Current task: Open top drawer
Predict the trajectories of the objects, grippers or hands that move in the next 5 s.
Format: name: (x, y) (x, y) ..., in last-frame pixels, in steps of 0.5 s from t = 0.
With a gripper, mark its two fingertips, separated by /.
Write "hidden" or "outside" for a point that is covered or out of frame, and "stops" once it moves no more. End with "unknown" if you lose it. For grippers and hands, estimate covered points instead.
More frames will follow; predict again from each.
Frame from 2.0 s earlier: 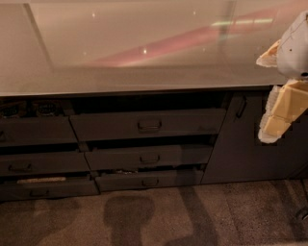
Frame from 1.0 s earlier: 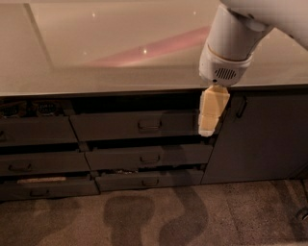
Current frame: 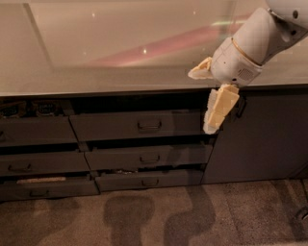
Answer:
robot gripper: (190, 75)/(209, 131) (191, 77)/(209, 131) (190, 84)/(208, 133) (189, 92)/(206, 135) (187, 94)/(202, 138) (184, 96)/(197, 141) (188, 107)/(200, 148) (189, 107)/(201, 149) (190, 106)/(203, 154) (189, 105)/(202, 155) (181, 106)/(195, 155)

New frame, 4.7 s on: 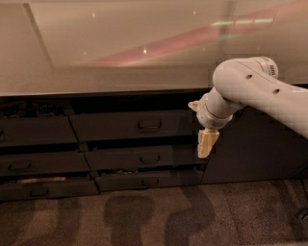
robot gripper: (189, 105)/(202, 156) (177, 106)/(191, 154) (164, 108)/(180, 152) (165, 109)/(181, 152) (169, 111)/(185, 151) (171, 111)/(185, 152) (173, 111)/(186, 152) (179, 107)/(190, 147) (183, 103)/(192, 143) (185, 101)/(193, 141) (185, 101)/(193, 141)

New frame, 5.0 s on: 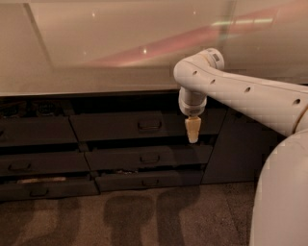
robot gripper: (185, 101)/(193, 141) (187, 102)/(194, 147) (185, 118)/(192, 165) (185, 123)/(193, 171) (191, 118)/(198, 165) (192, 110)/(198, 153) (192, 102)/(199, 142) (192, 105)/(199, 144) (192, 109)/(198, 141) (192, 113)/(196, 137) (192, 118)/(194, 129)

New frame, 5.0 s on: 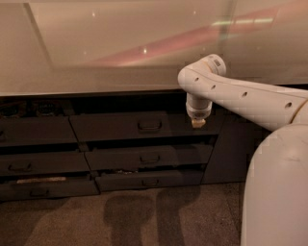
dark gray drawer: (148, 121) (148, 122) (149, 123) (149, 124) (149, 125) (149, 126) (149, 126) (149, 128) (149, 130) stops
robot gripper: (192, 118)/(194, 129) (193, 120)/(194, 124) (193, 120)/(194, 123) (194, 120)/(195, 124) (194, 120)/(196, 124) (195, 122)/(196, 126) (194, 123)/(196, 127) (195, 125)/(196, 129) (195, 129)/(196, 133) stops

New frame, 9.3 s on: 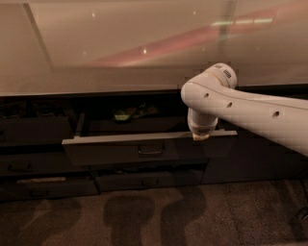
robot gripper: (194, 133)/(196, 137) (195, 132)/(196, 136) (195, 131)/(197, 135) (197, 129)/(199, 132) (200, 123)/(202, 126) (198, 120)/(199, 123) (197, 119)/(199, 123) (198, 119)/(199, 123) (190, 121)/(191, 124) (178, 124)/(180, 127) (177, 131)/(179, 134)

